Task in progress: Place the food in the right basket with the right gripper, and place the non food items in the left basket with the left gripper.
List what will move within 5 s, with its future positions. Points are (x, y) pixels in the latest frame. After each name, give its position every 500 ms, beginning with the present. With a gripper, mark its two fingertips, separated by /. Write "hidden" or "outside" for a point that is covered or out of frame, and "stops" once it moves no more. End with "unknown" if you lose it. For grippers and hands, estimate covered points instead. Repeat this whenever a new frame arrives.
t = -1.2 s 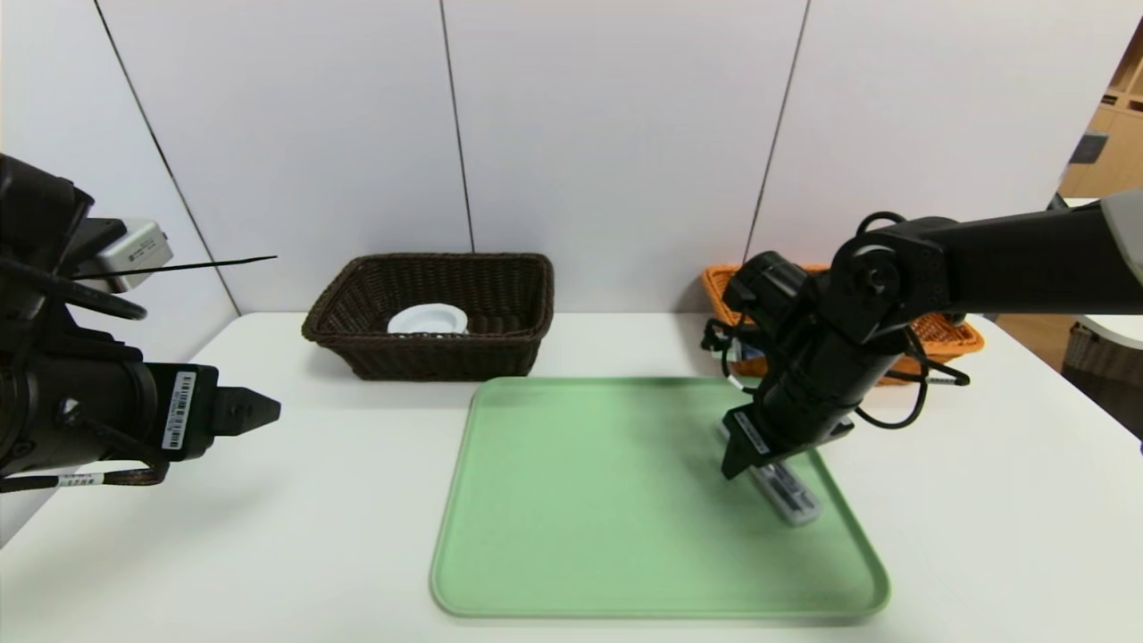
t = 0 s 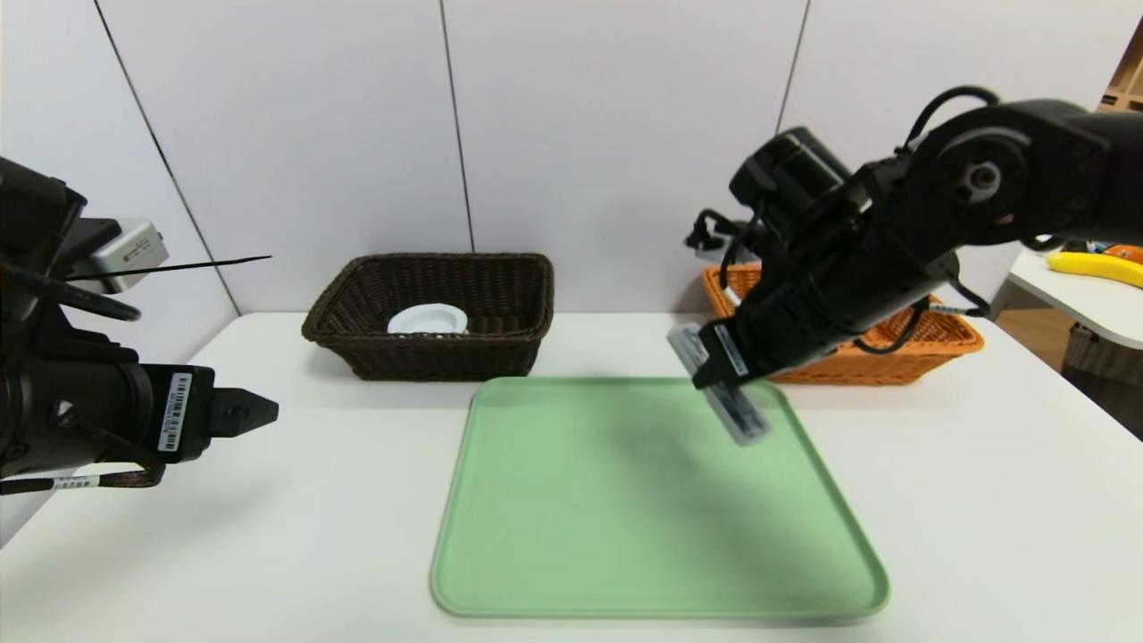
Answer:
slim clear plastic case: (718, 384) (606, 241) (520, 179) (494, 210) (484, 257) (507, 319) (511, 327) stops
left gripper: (279, 414)/(275, 407) (272, 426)/(268, 419) (259, 452)/(255, 445) (249, 458)/(246, 451) (243, 463)/(239, 455) (242, 469)/(238, 462) (245, 448)/(242, 441) (245, 431)/(241, 424) (228, 423)/(224, 416) (164, 410)/(161, 403) (67, 424)/(64, 417)
right gripper: (695, 384)/(725, 373) (584, 239)/(608, 234) (496, 180)/(517, 178) (471, 212)/(493, 210) (462, 246)/(487, 244) (459, 250)/(504, 248) (478, 223)/(506, 222) (533, 179)/(542, 177) (735, 236)/(740, 233) (988, 330)/(993, 324) outside

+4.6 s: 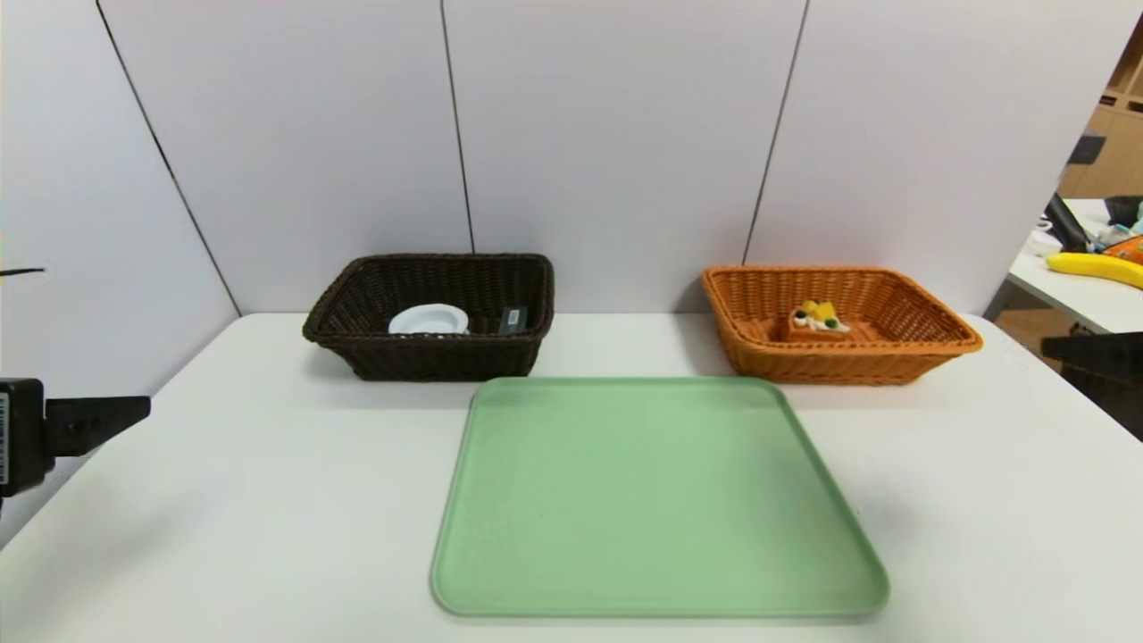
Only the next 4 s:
left gripper: (150, 407)/(146, 400) (54, 427)/(50, 420) outside outside outside outside outside outside outside

